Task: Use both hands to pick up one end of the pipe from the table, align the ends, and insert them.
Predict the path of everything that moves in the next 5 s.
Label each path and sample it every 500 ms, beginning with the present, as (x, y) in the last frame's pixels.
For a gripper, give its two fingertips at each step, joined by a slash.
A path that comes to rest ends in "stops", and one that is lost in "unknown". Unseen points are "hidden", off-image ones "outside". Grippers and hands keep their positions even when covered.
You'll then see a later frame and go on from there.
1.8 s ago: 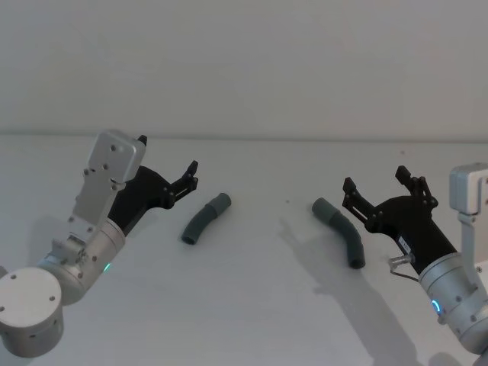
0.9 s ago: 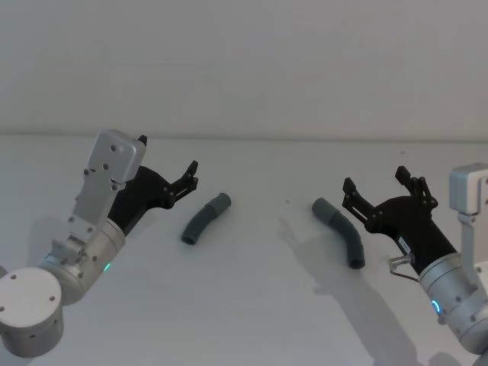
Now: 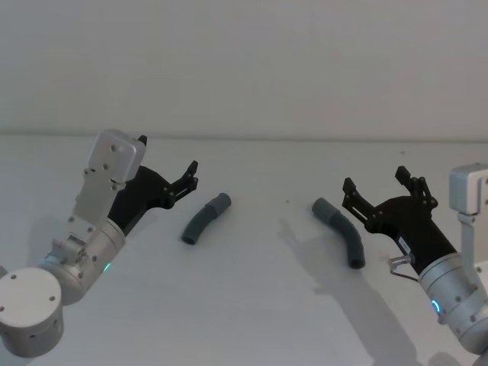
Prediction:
robot's left gripper: (147, 139)/(194, 165) (150, 146)/(196, 174) (162, 158)/(205, 187) (179, 165)/(218, 193) (186, 178)/(225, 203) (190, 185)/(228, 209) (193, 190)/(231, 213) (197, 193)/(234, 216) (199, 197)/(235, 220) (199, 199)/(234, 223) (200, 199)/(231, 222)

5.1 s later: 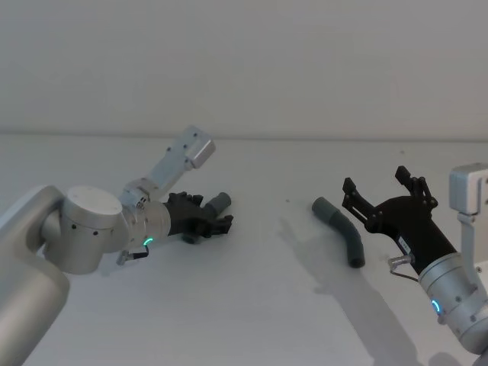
robot's left gripper: (202, 201)/(229, 221) (208, 206)/(220, 216) stops
robot's right gripper: (348, 179)/(400, 167) (348, 179)/(400, 167) (348, 180)/(400, 167) (348, 189)/(398, 179) (345, 215)/(393, 205) (336, 227)/(382, 216) (326, 226)/(371, 216) (325, 225)/(369, 216) (323, 225)/(367, 216) (323, 226)/(367, 218) (330, 225)/(359, 220)

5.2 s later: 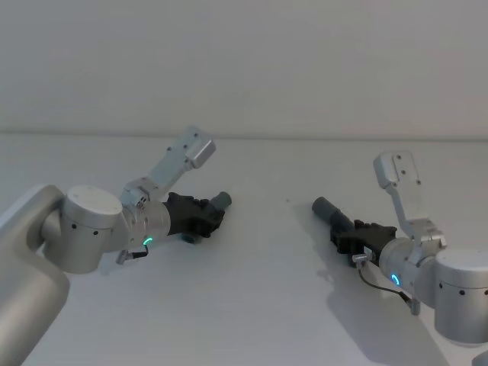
gray hose with white connector: (210, 213) (210, 213) (209, 208) (213, 189) (220, 177) (226, 188) (228, 200) (228, 213) (228, 224) (229, 231) (230, 237)
gray corrugated hose: (342, 228) (343, 227) (341, 222) (338, 208) (334, 200) (331, 207) (331, 222) (335, 244) (337, 255) (338, 258) (338, 260)
robot's left gripper: (208, 206)/(220, 215) (208, 206)/(220, 215) (208, 205)/(220, 214) (210, 177)/(221, 188) (225, 162)/(235, 174) (232, 179)/(240, 192) (233, 193)/(240, 207) (234, 206)/(238, 221) (235, 224)/(236, 240) (235, 232)/(235, 248) (238, 232)/(238, 247)
robot's right gripper: (335, 225)/(355, 221) (343, 224)/(350, 223) (342, 223)/(349, 222) (336, 201)/(342, 200) (331, 192)/(337, 190) (327, 201)/(332, 198) (326, 221)/(330, 216) (332, 248)/(333, 243) (335, 256)/(336, 250) stops

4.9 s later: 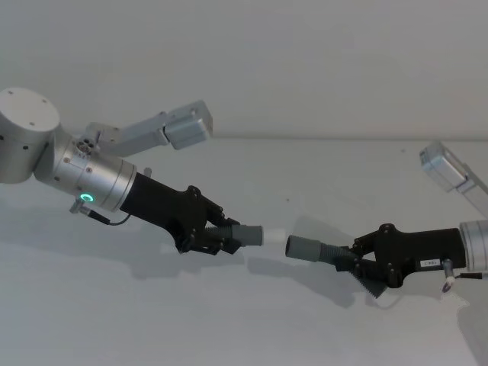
gray hose with white connector: (230, 236) (231, 239) (232, 242) (233, 245) (234, 245) (237, 251) (237, 254) (234, 249) (231, 243) stops
gray corrugated hose: (338, 260) (338, 259) (339, 258) (339, 258) (340, 260) (339, 261) (339, 260) (337, 256) (334, 252) (333, 250) (334, 247)
robot's left gripper: (237, 232)/(237, 247) (242, 236)/(242, 252) (243, 239)/(243, 254) (240, 240)/(240, 254) (240, 239)/(240, 254) (244, 246)/(244, 261) (244, 249)/(244, 264) (236, 243)/(237, 258) (236, 237)/(237, 252) stops
robot's right gripper: (334, 259)/(335, 254) (335, 258)/(335, 252) (335, 257)/(335, 251) (335, 257)/(335, 251) (335, 260)/(335, 254) (334, 260)/(334, 254) (334, 259)/(334, 253) (332, 251)/(332, 245) (330, 248)/(330, 242) stops

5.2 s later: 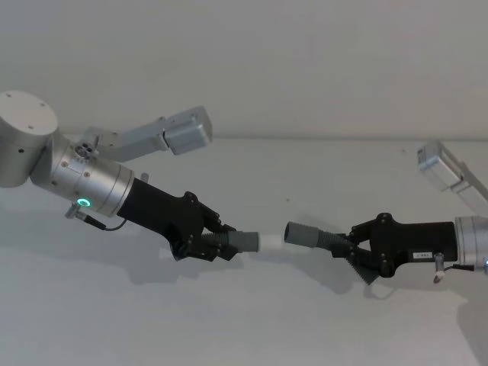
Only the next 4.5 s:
robot's left gripper: (233, 238)/(234, 254) (230, 237)/(231, 253) (228, 231)/(229, 246) (229, 228)/(230, 243) (233, 228)/(234, 244) (235, 231)/(235, 246) (236, 233)/(236, 248) (237, 232)/(237, 247) stops

